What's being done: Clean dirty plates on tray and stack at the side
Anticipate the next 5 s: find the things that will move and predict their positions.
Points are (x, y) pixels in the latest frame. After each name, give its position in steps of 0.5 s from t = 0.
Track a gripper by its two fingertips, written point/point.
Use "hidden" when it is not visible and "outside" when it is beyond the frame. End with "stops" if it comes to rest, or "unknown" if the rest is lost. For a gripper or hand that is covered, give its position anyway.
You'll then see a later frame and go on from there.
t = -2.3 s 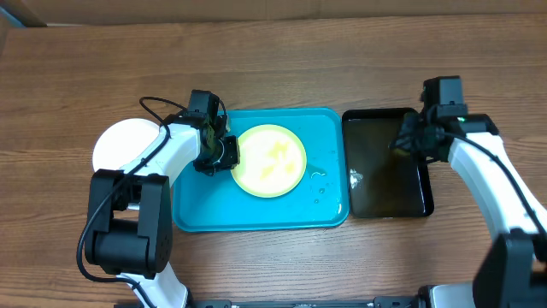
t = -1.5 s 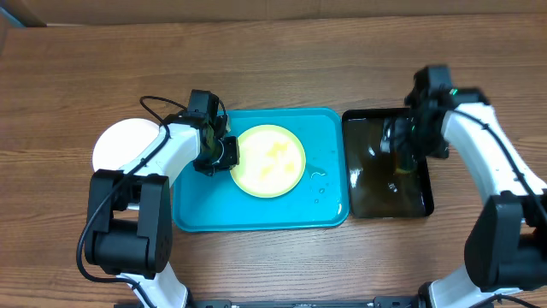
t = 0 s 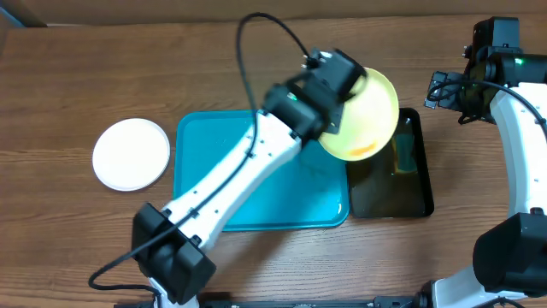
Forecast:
yellow plate: (358, 114) (368, 136) (359, 146) (322, 135) (276, 126) (198, 127) (149, 136) (135, 149) (130, 154) stops
robot's left gripper: (317, 108)/(317, 108) (347, 130)/(347, 130) (354, 140)/(354, 140) (316, 123)/(316, 123) (230, 123)/(230, 123) (157, 133)/(157, 132) (100, 153)/(100, 153) (78, 169)/(99, 148) (138, 137)/(165, 114) (136, 140)/(169, 120) (135, 141)/(168, 121)

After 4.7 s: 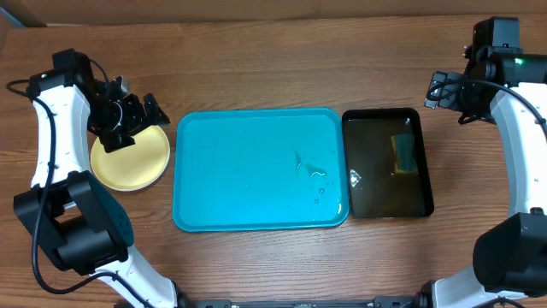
robot's right gripper: (433, 100)/(479, 111) (421, 94)/(470, 103) (413, 96)/(473, 97) (489, 164)/outside (491, 198)/outside (459, 186)/(529, 169) (391, 178)/(441, 159) (380, 182)/(424, 170) stops

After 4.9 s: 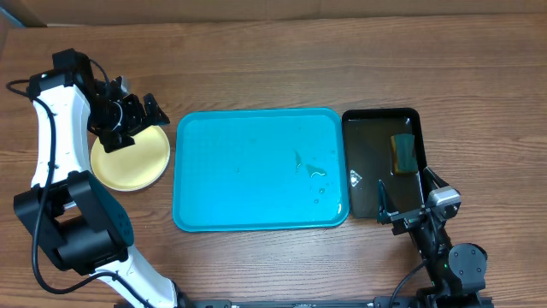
robot's left gripper: (135, 141)/(168, 121) (122, 128)/(159, 109) (103, 125)/(158, 115) (92, 197)/(159, 190) (117, 205)/(176, 200) (122, 170)/(180, 181) (124, 168)/(176, 173) (138, 179)/(180, 171) (147, 184)/(192, 179) stops

